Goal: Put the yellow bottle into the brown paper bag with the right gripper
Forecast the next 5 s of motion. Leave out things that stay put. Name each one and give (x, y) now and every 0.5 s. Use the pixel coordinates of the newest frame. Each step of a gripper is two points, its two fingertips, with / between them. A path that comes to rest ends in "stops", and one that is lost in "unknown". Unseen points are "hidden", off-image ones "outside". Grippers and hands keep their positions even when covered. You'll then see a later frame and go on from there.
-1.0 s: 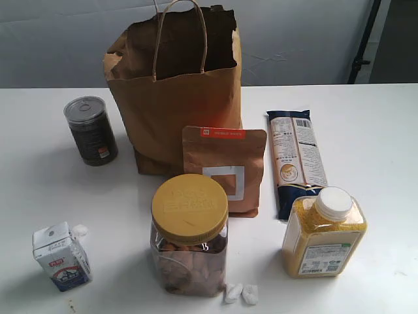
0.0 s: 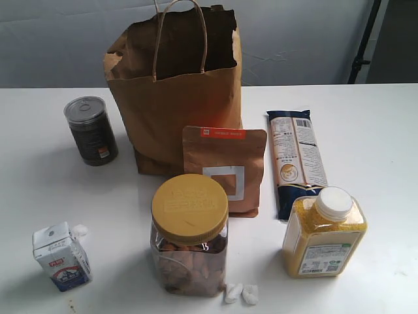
yellow bottle with white cap: (324, 234) (324, 234) (324, 234) (324, 234) (324, 234) (332, 214) (336, 102) (307, 3) hidden (222, 21) hidden
robot's right gripper: outside outside (344, 241)/(376, 180) (339, 248)/(356, 189) (318, 250)/(328, 206) (323, 234)/(336, 199) (358, 93)/(397, 58) outside outside (201, 10)/outside outside

